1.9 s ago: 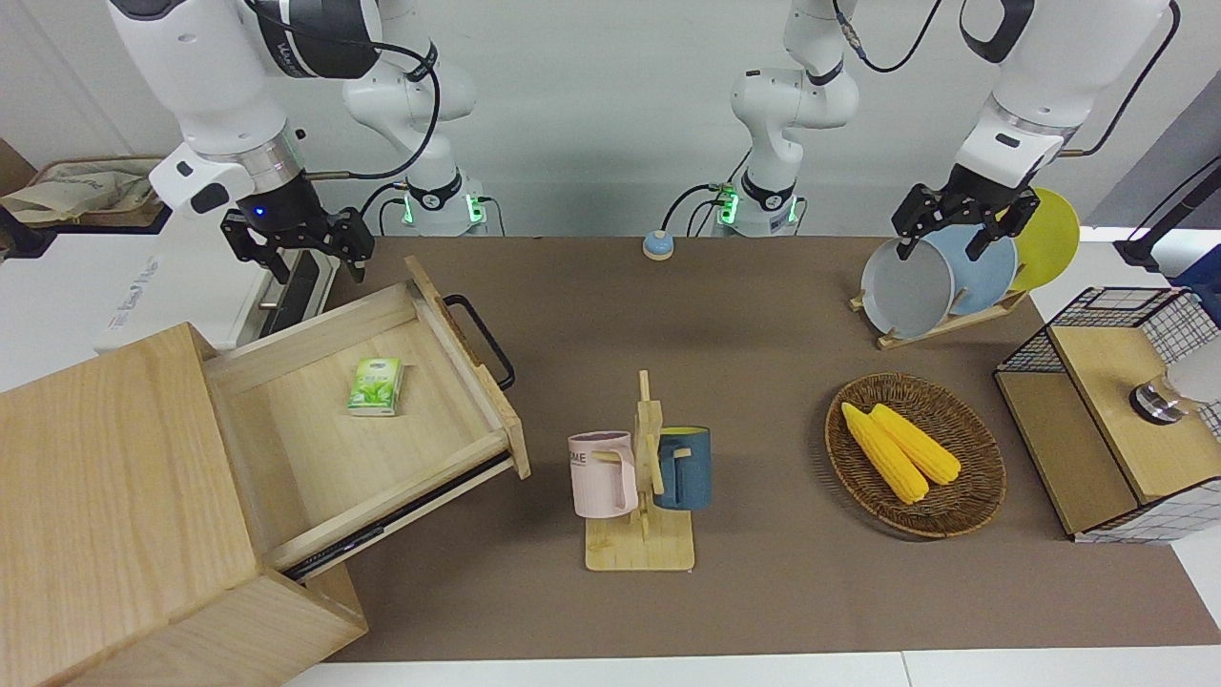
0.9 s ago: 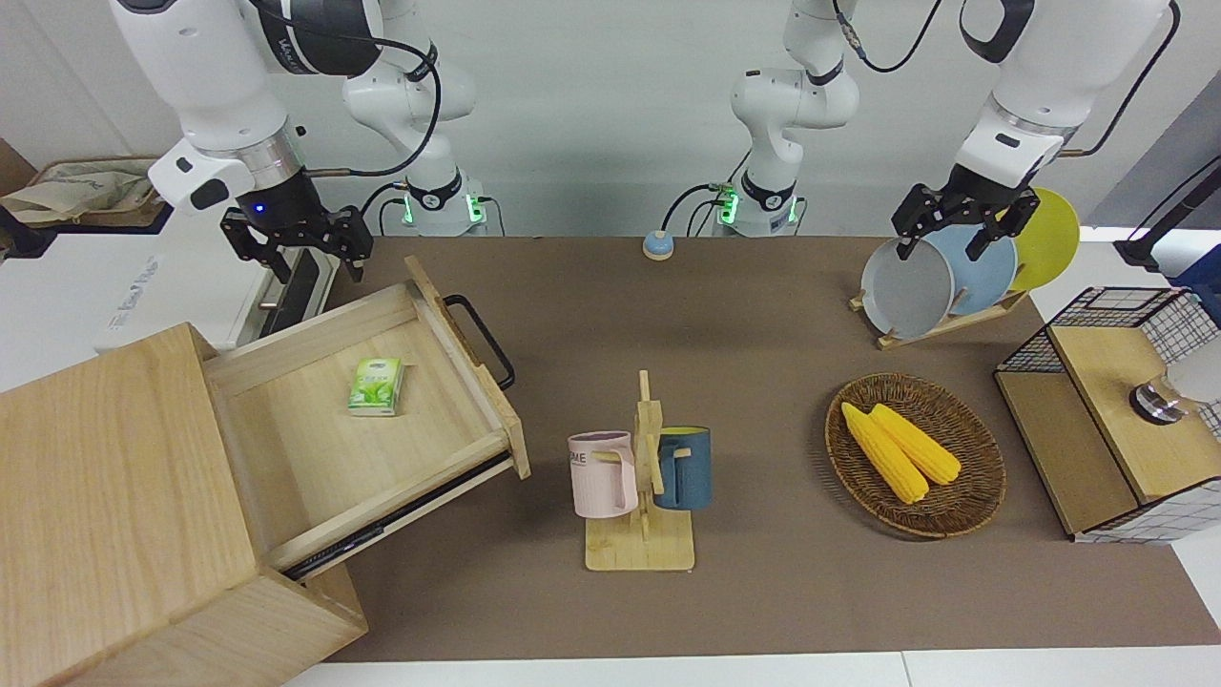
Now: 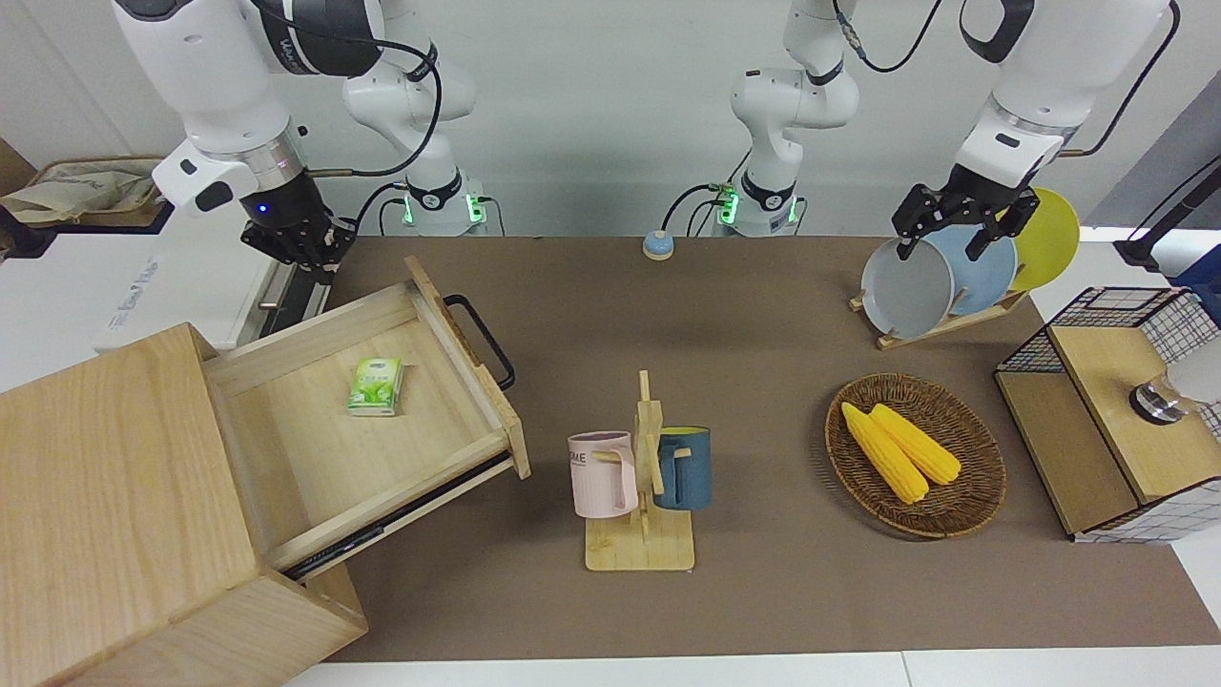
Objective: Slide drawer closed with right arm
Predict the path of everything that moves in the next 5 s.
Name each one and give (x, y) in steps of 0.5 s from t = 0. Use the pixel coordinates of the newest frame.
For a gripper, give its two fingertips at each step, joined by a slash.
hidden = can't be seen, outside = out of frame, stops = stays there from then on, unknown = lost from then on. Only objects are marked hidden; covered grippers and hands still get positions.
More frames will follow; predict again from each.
wooden drawer with black handle: (357, 416) (357, 416) (357, 416) (357, 416) (357, 416) (357, 416) (357, 416) (357, 416) (357, 416) (352, 418) (330, 429)
small green box: (376, 385) (376, 385) (376, 385) (376, 385) (376, 385) (376, 385) (376, 385) (376, 385) (376, 385) (371, 388) (347, 399)
robot's right gripper: (327, 279)/(328, 279) (326, 265)/(327, 265) (321, 228)/(322, 228) (402, 216)/(403, 216) (505, 249)/(506, 249) (559, 296)/(559, 296) (576, 326)/(576, 326) (551, 351)/(551, 352) (542, 367)/(542, 367) (521, 380)/(522, 380) (500, 390)/(500, 390)

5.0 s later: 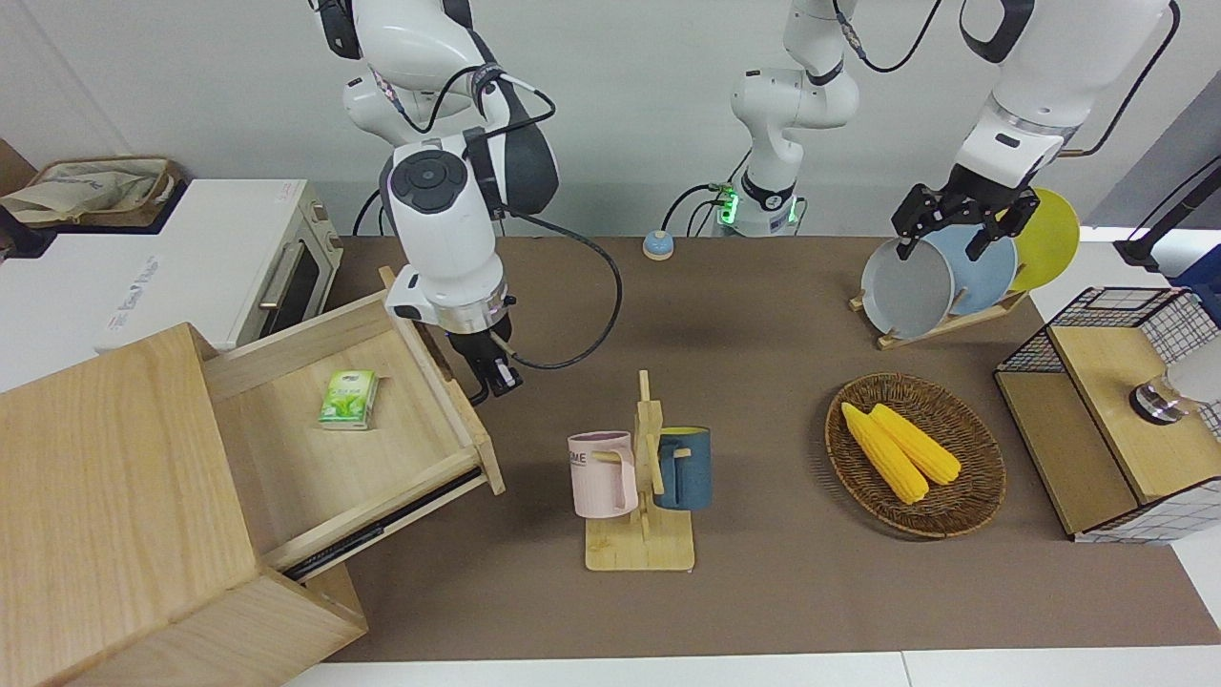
wooden drawer with black handle: (330, 429) (297, 445) (265, 460) (237, 474) (199, 491) (169, 506) (147, 517) stops
small green box: (347, 399) (314, 414) (280, 429) (252, 444) hidden hidden hidden hidden hidden hidden hidden
robot's right gripper: (500, 390)/(500, 390) (466, 399)/(466, 400) (439, 405)/(440, 406) (413, 410)/(414, 410) (369, 416)/(369, 417) (338, 420)/(338, 420) (313, 420)/(313, 421) (313, 420)/(314, 421) (318, 421)/(319, 421) (378, 411)/(379, 412) (399, 361)/(399, 361)

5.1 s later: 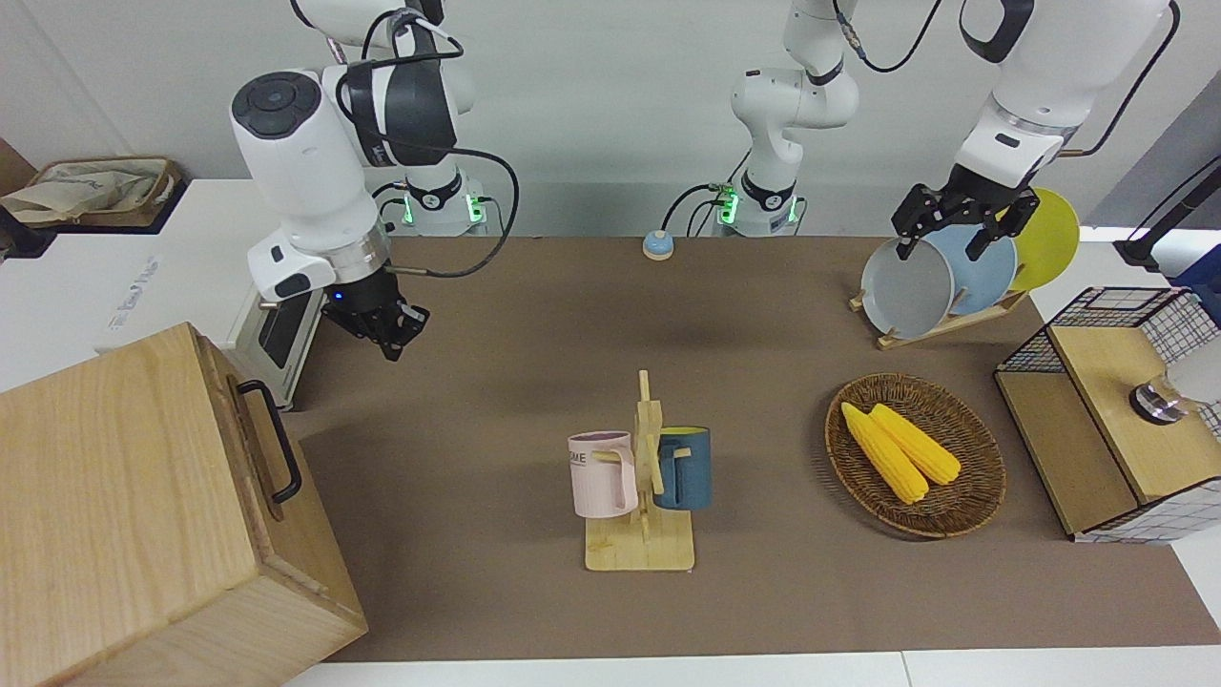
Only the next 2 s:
robot's right gripper: (393, 352)/(394, 352) (349, 300)/(350, 300) (336, 276)/(337, 276) (340, 276)/(341, 276) (318, 272)/(355, 269)

